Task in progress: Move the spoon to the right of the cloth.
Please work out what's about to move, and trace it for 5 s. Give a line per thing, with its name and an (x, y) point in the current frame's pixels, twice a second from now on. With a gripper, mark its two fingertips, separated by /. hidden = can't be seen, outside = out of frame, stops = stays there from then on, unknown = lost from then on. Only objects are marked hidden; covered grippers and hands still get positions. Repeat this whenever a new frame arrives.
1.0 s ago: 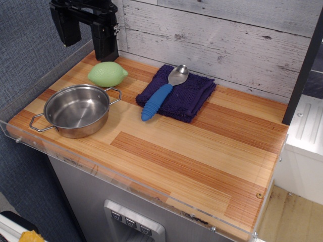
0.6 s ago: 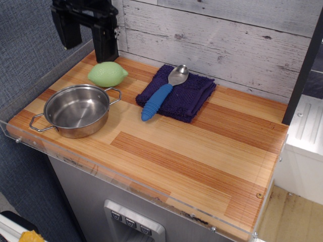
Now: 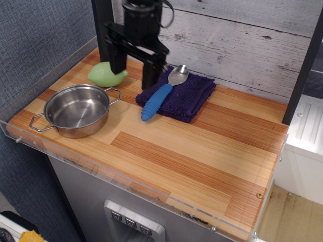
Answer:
blue-handled metal spoon: (165, 92) (165, 92) (165, 92) (165, 92) (165, 92) (168, 92) (185, 86) (220, 113) (234, 129) stops
black robot gripper: (118, 72)/(147, 88) (130, 81)/(160, 95) (146, 83)/(175, 96) (146, 95)/(171, 107) (151, 97)/(165, 105) (156, 96)/(169, 105) (174, 89)/(189, 98) (207, 116)/(223, 126) (221, 133)/(236, 143) (210, 116)/(239, 129) (193, 83)/(231, 95)

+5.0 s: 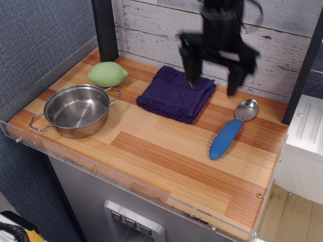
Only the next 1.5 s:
black robot gripper: (193, 83)/(231, 95) (158, 69)/(194, 84) (123, 55)/(156, 73) (110, 62)/(144, 79)

